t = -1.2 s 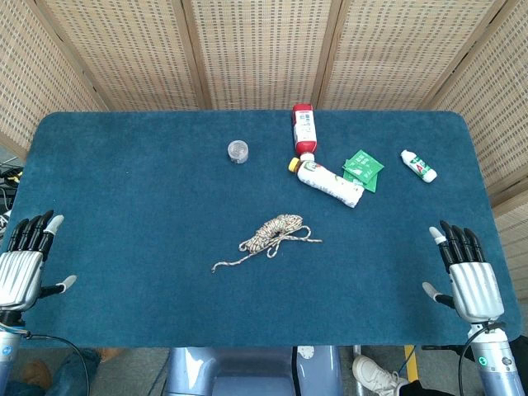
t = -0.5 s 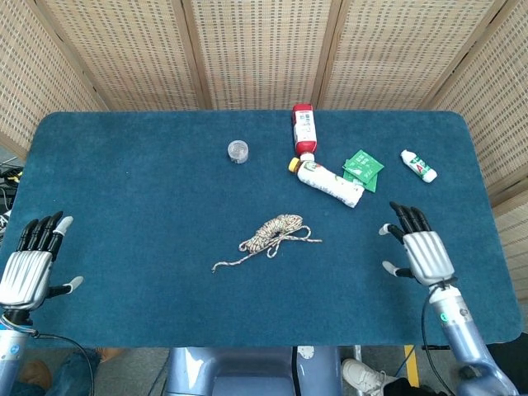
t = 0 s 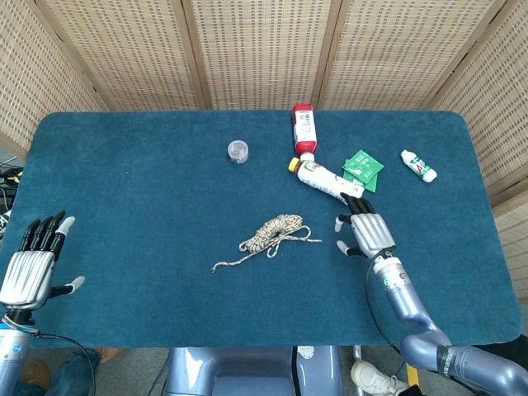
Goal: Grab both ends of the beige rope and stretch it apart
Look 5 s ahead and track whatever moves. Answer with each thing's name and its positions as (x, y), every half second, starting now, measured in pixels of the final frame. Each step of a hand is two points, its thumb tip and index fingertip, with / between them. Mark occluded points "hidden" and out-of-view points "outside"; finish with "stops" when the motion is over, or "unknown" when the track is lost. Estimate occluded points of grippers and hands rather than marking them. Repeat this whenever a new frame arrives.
left robot hand: (83, 278)/(73, 218) (86, 279)/(77, 219) (88, 280)/(80, 219) (89, 279)/(82, 220) (90, 280)/(82, 220) (93, 281)/(86, 221) (108, 282)/(107, 226) (152, 281)/(161, 244) (191, 278)/(200, 251) (207, 273)/(214, 255) (214, 273)/(220, 260)
right robot hand: (337, 242)/(337, 230) (323, 245)/(322, 234) (319, 245)/(318, 235) (318, 244)/(317, 236) (318, 244)/(318, 238) (317, 244)/(317, 239) (316, 244)/(316, 239) (314, 245)/(314, 241) stops

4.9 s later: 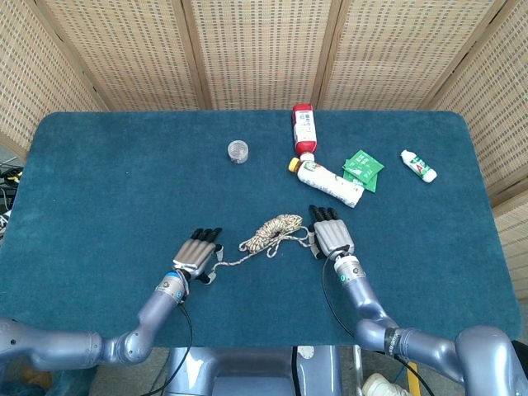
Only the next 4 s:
beige rope bundle: (272, 235) (272, 235) (272, 235) (271, 235) (267, 234) (257, 230) (256, 233) (254, 224) (256, 230)
left robot hand: (214, 274)/(220, 260) (214, 270)/(219, 261) (214, 269)/(217, 262) (211, 266)/(213, 262) (198, 256)/(199, 252) (147, 222)/(148, 217) (122, 214)/(123, 208) (111, 213)/(112, 207) (113, 222)/(111, 185)
right robot hand: (312, 246)/(312, 242) (312, 246)/(312, 242) (312, 246)/(312, 242) (312, 246)/(312, 242) (314, 245)/(315, 241) (328, 239)/(328, 235) (356, 233)/(357, 229) (373, 234)/(374, 229) (376, 239)/(377, 205)

